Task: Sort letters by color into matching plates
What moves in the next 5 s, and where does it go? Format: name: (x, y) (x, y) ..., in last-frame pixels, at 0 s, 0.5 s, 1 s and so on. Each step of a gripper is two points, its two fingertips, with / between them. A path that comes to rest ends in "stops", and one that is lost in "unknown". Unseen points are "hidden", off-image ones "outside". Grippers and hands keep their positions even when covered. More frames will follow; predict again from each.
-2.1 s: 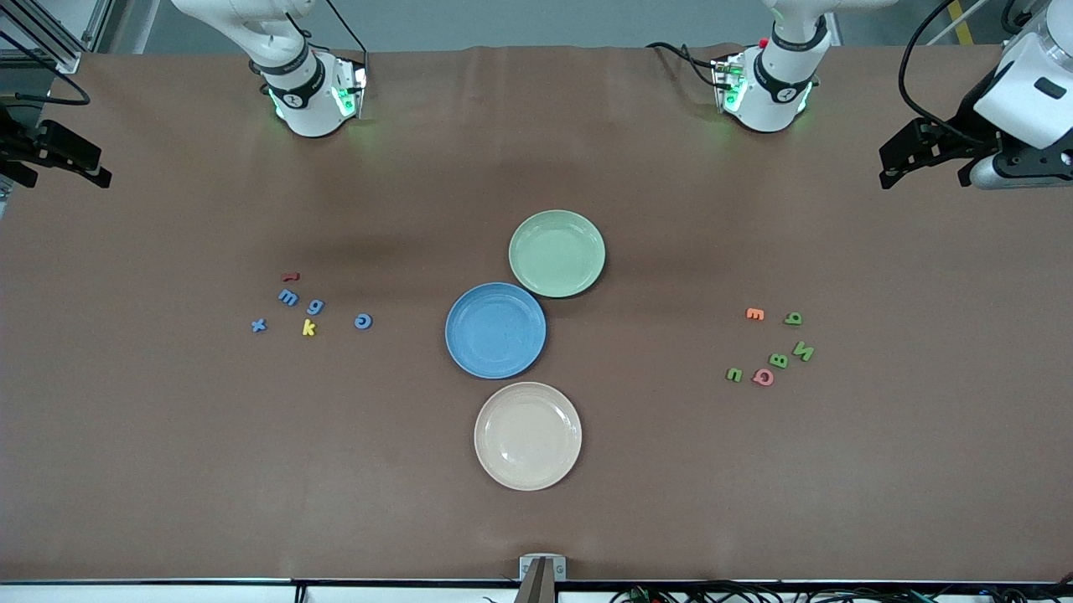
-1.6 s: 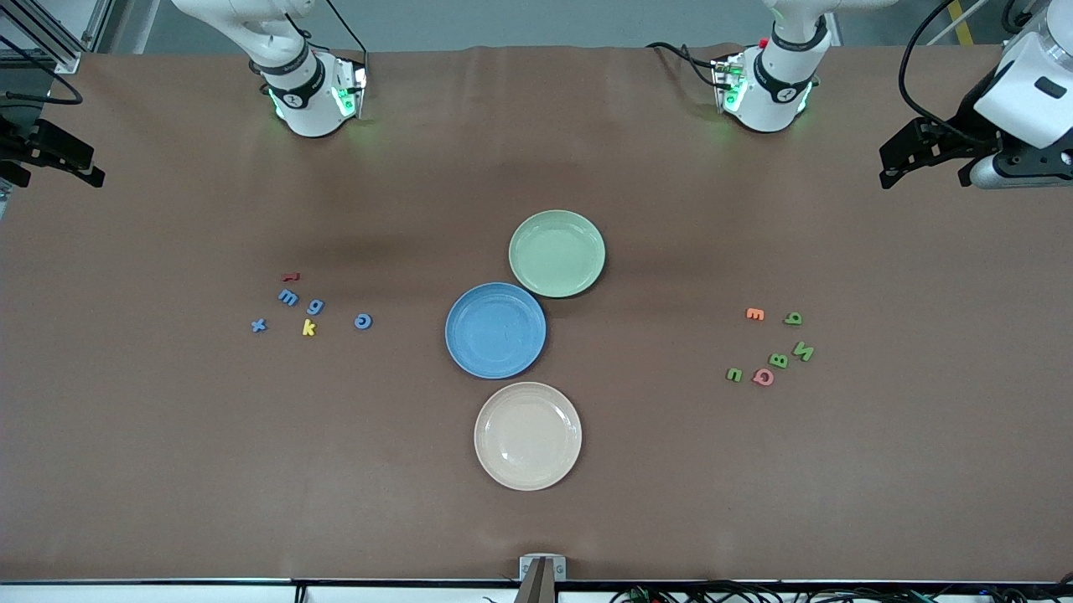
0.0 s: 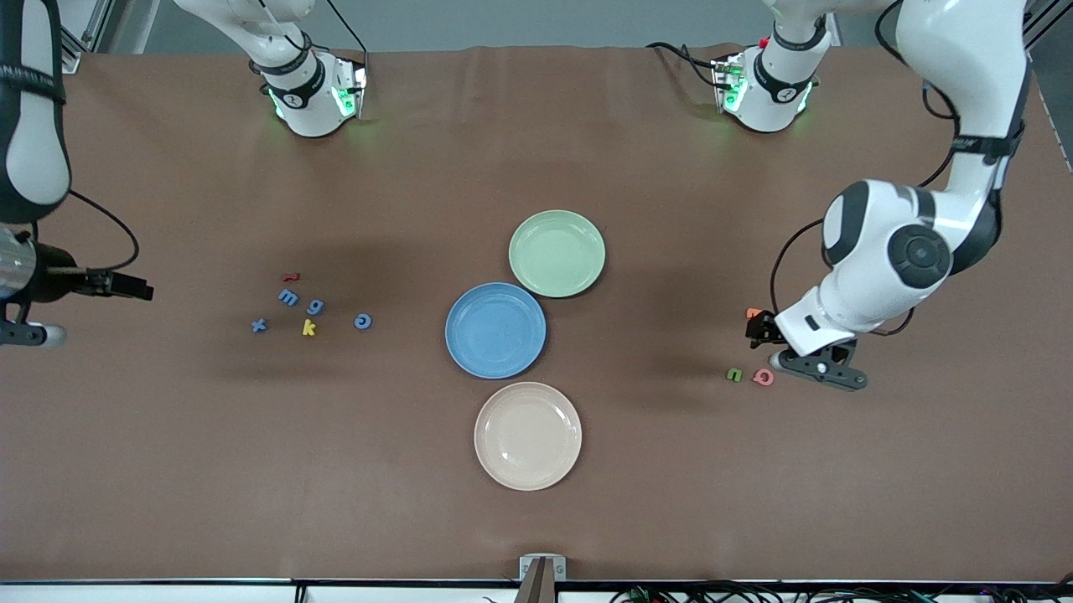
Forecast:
robot's left gripper: (754, 345)/(801, 359) (727, 352)/(760, 366) (725, 362)/(753, 375) (724, 366)/(747, 377) (722, 369)/(744, 379) (726, 373)/(738, 378) (727, 376)/(739, 381) (687, 341)/(700, 346) (622, 305)/(635, 307) (574, 262)/(586, 263) (556, 243)/(572, 241)
robot's right gripper: (98, 290)/(150, 294) (152, 312)/(195, 312) (212, 324)/(246, 318) (232, 331)/(265, 323) (238, 330)/(270, 322) (243, 330)/(271, 323) (246, 329)/(267, 324) (250, 328)/(262, 325) (256, 325)/(268, 323) (358, 327)/(371, 329) (440, 325)/(452, 330)

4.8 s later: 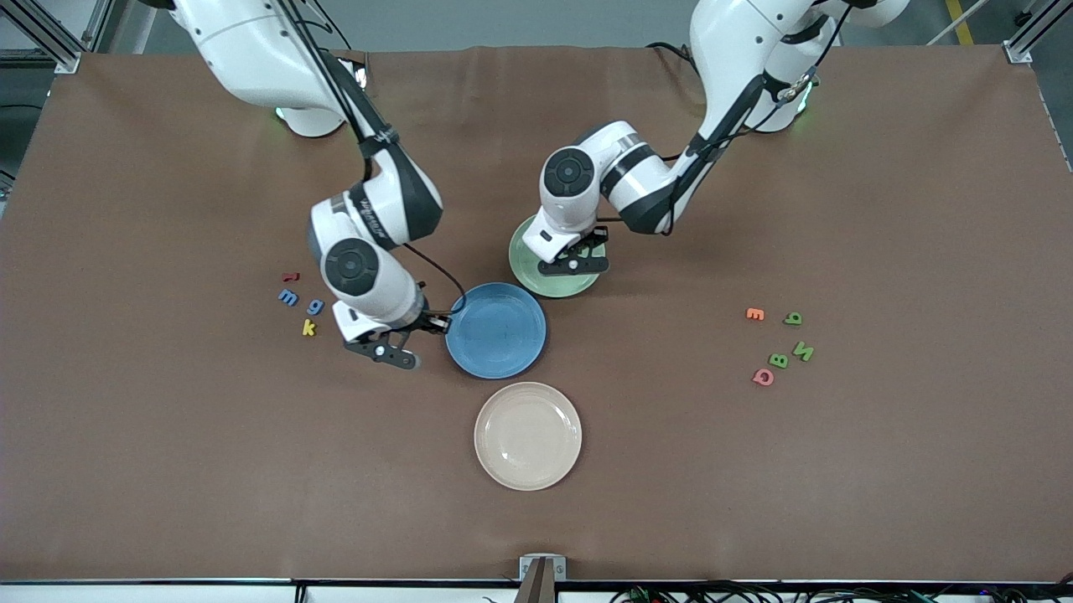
robot's left gripper: (565, 250)/(577, 250) (550, 251)/(584, 244) (625, 315)/(668, 303) (726, 355)/(765, 341) (760, 360)/(797, 351) (775, 358)/(814, 355) (777, 355)/(815, 360) (781, 358)/(816, 368) (762, 353)/(795, 365) stops
robot's right gripper: (418, 324)/(431, 328) (455, 334)/(467, 339) (438, 332)/(474, 349) (369, 349)/(411, 364) (345, 329)/(375, 337) (346, 319)/(375, 327) (347, 320)/(375, 328) (348, 318)/(376, 326) (350, 318)/(375, 325) (357, 320)/(371, 324) (373, 324)/(388, 329)

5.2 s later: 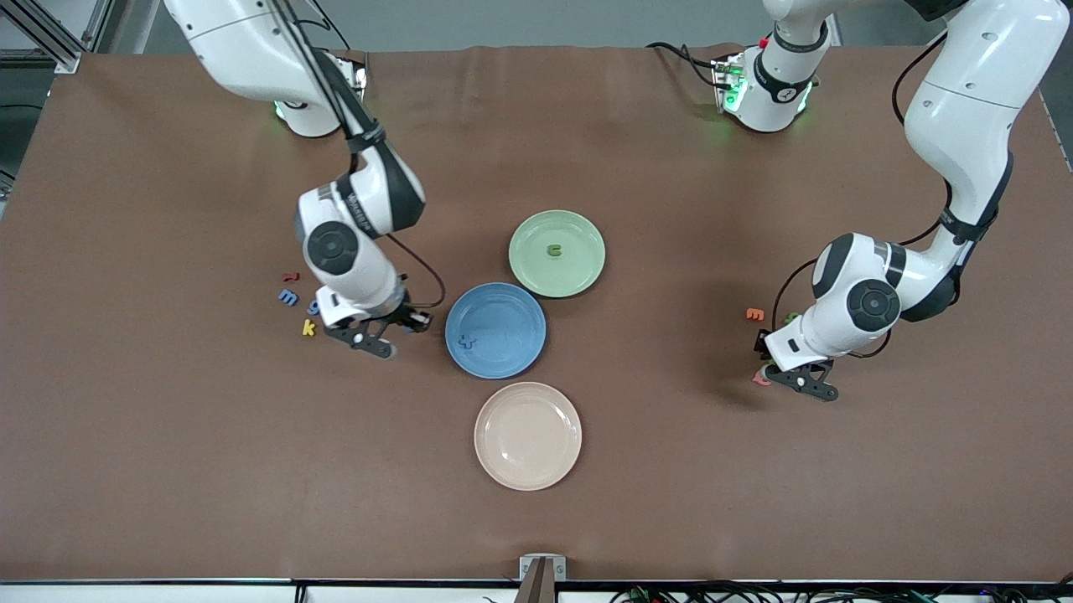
robot's left gripper: (763, 357)/(788, 366) (770, 359)/(787, 365) (752, 340)/(770, 346) (679, 313)/(696, 317) (601, 269)/(618, 271) (559, 243)/(575, 243) (555, 250)/(584, 248) (618, 309)/(662, 303) (723, 344)/(768, 345) (793, 342)/(835, 356) (807, 342)/(842, 361)
robot's right gripper: (400, 322)/(415, 328) (463, 305)/(477, 312) (480, 305)/(500, 317) (450, 305)/(488, 325) (361, 311)/(404, 324) (299, 305)/(338, 318) (299, 303)/(325, 313) (302, 302)/(328, 311) (310, 306)/(325, 311) (313, 306)/(324, 309) (365, 307)/(375, 312)

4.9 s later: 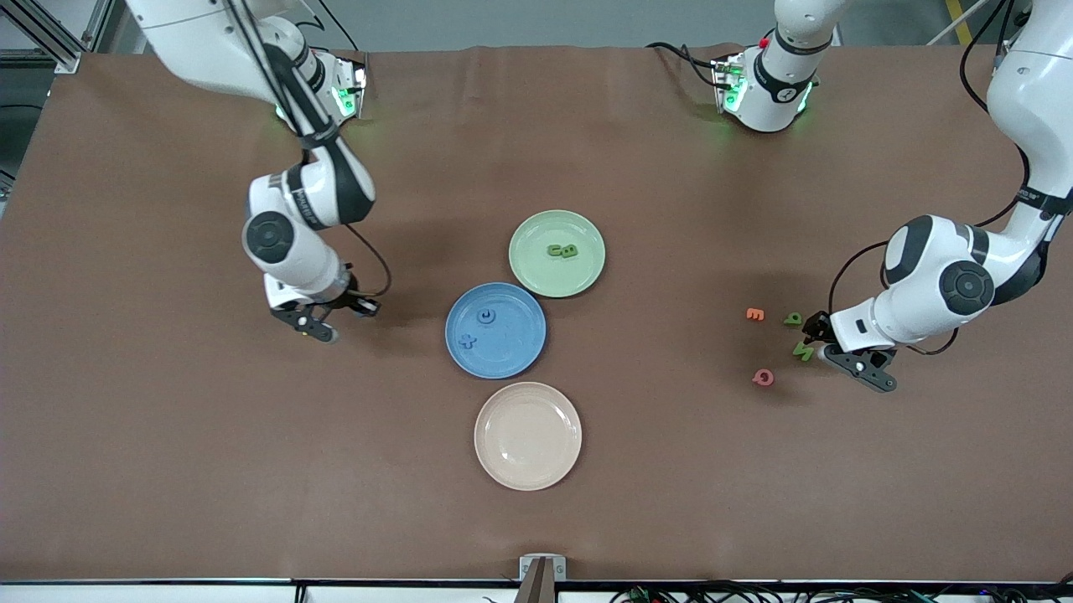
green letter N: (803, 352) (803, 352) hidden hidden hidden hidden hidden hidden hidden hidden (565, 246)
robot's left gripper: (809, 342)/(844, 361) (799, 345)/(828, 361) (794, 344)/(819, 359) (794, 344)/(817, 357) (796, 348)/(810, 356) (757, 336)/(772, 343) (666, 301)/(682, 305) (599, 263)/(614, 265) (561, 241)/(576, 240) (548, 250)/(584, 246) (592, 298)/(635, 290)
robot's right gripper: (356, 306)/(366, 311) (444, 318)/(454, 325) (496, 336)/(505, 344) (497, 338)/(512, 352) (474, 326)/(507, 353) (379, 329)/(422, 343) (285, 306)/(323, 322) (266, 300)/(300, 318) (270, 297)/(297, 312) stops

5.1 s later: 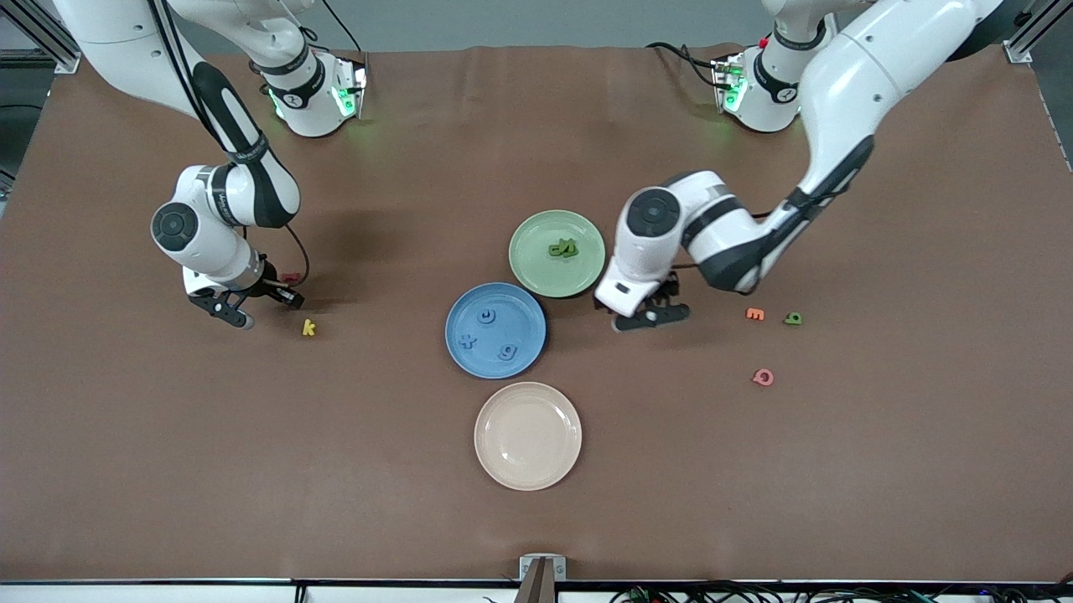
robot's left gripper: (608, 308)/(652, 300) (706, 336)/(750, 329) (774, 336)/(813, 330) (780, 322)/(813, 318) (780, 318)/(810, 317) stops
robot's right gripper: (277, 294)/(298, 305) (279, 293)/(299, 303) (282, 295)/(297, 303) (300, 297)/(315, 306) (415, 298)/(428, 312) (489, 312)/(500, 327) (507, 318)/(518, 333) (507, 303)/(533, 335) (456, 318)/(492, 344) (326, 332)/(373, 346) (196, 303)/(249, 306)

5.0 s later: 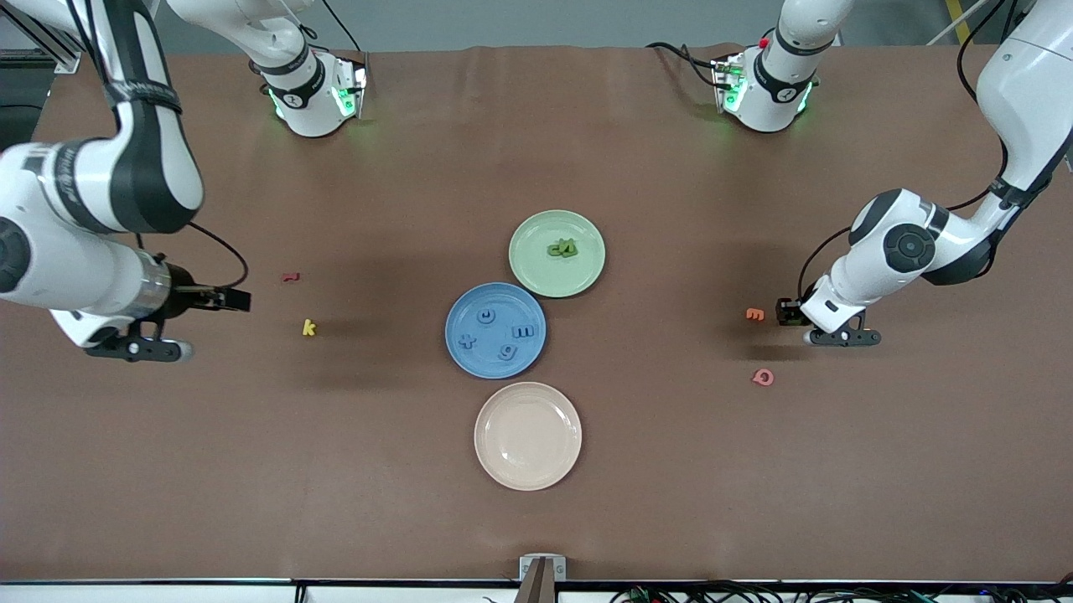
robot's left gripper: (782, 321)/(805, 321) (785, 322)/(802, 322) (782, 330)/(798, 330) (761, 327)/(779, 329) (692, 303)/(710, 304) (612, 272)/(629, 270) (562, 266)/(578, 262) (531, 272)/(558, 262) (551, 307)/(590, 286) (619, 352)/(662, 328) (692, 376)/(739, 353)
robot's right gripper: (192, 301)/(246, 305) (110, 286)/(172, 287) (55, 277)/(120, 282) (40, 276)/(107, 281) (38, 253)/(105, 258) (36, 231)/(103, 236) (40, 205)/(108, 207) (23, 184)/(93, 187) (15, 188)/(87, 191) stops

